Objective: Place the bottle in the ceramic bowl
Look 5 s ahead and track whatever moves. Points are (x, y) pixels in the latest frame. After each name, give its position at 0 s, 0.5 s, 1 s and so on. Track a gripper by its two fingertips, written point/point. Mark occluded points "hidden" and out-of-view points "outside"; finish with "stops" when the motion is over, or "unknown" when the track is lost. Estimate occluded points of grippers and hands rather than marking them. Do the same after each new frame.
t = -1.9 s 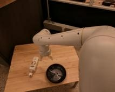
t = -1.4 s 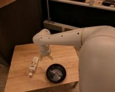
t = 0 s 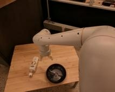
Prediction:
robot's right gripper: (41, 59)/(52, 58) (42, 58)/(53, 58) (45, 52)/(55, 54) (43, 52)/(52, 53) (43, 52)/(52, 54) (37, 53)/(47, 56) (36, 55)/(46, 57) (36, 56)/(45, 58) (36, 56)/(44, 59) (35, 56)/(43, 58) (34, 57)/(42, 59)

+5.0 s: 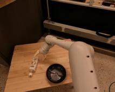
clear plastic bottle with white label: (34, 66) (34, 66) (34, 66) (33, 66) (34, 67) (35, 67) (39, 67) (42, 65) (44, 64) (48, 64) (53, 67)
robot's right gripper: (34, 57)/(42, 59) (32, 58)/(40, 60) (31, 59)/(39, 61) (32, 60)/(38, 61) (35, 61)/(36, 61) (37, 61)/(37, 61) (41, 61)/(42, 61) (45, 60)/(45, 60) (46, 58)/(47, 58) (51, 58)/(51, 58) (55, 60)/(56, 60)

